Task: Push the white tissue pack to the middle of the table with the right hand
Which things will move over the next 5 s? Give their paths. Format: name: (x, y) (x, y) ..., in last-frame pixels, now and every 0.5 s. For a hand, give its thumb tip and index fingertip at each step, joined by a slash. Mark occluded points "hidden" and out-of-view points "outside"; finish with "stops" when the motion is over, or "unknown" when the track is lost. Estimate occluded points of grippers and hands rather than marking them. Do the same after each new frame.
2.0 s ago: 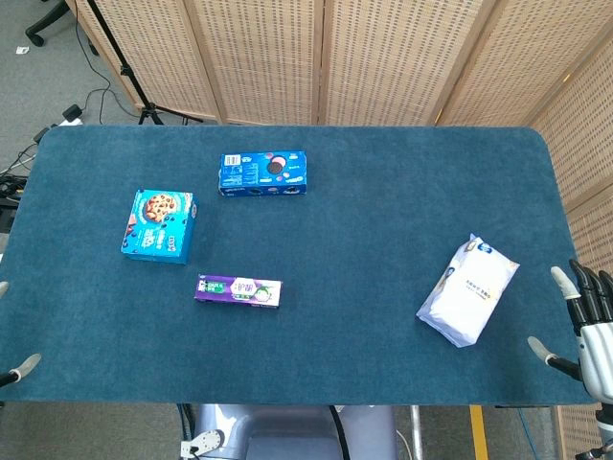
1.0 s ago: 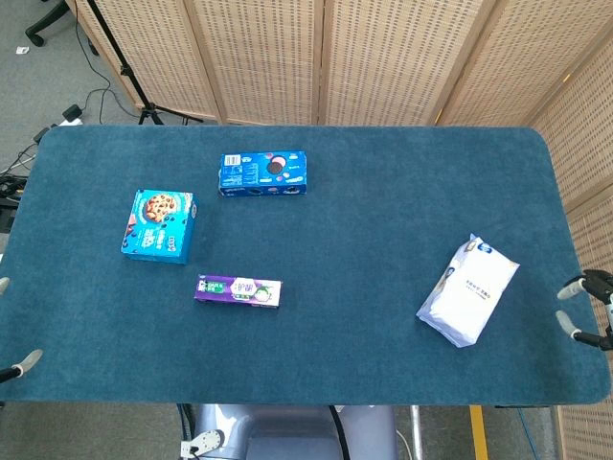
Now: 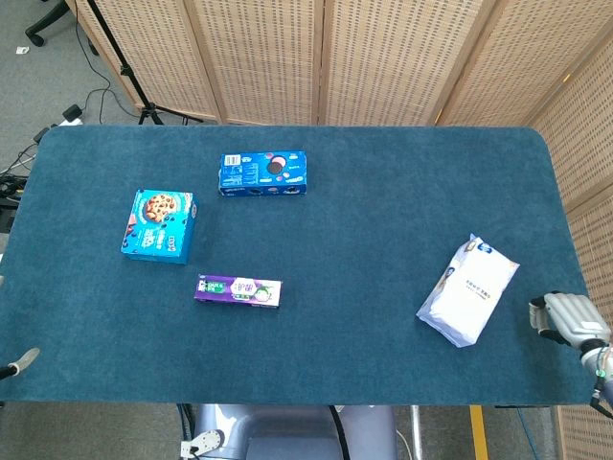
white tissue pack: (468, 290) (456, 285) (421, 280) (384, 274) (358, 271) (354, 269) (354, 269) (354, 269) (351, 264) (344, 252) (338, 235)
right robot hand: (539, 309)/(533, 325) (492, 293)/(488, 308) (455, 282)/(451, 297) (416, 269)/(412, 283) (387, 258)/(383, 271) (381, 259)/(374, 241) (387, 277)/(366, 223) (399, 319)/(366, 262) (390, 313)/(361, 257) (379, 286)/(360, 225) (384, 255)/(371, 193)

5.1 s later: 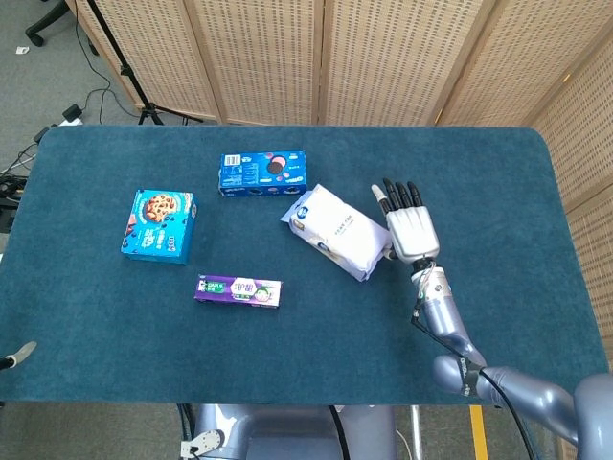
white tissue pack: (337, 232) (340, 228) (340, 228) (340, 228) (330, 232) (308, 239) (291, 238) (282, 240) stops
right robot hand: (385, 249)/(374, 187) (404, 213)/(396, 159) (419, 188)/(399, 172) (396, 207)/(378, 195) (366, 220)/(352, 210) (341, 227)/(328, 215) (320, 223)/(307, 211) (302, 224)/(288, 211) (319, 204)/(299, 187) (381, 213)/(366, 177) (456, 250)/(458, 185)

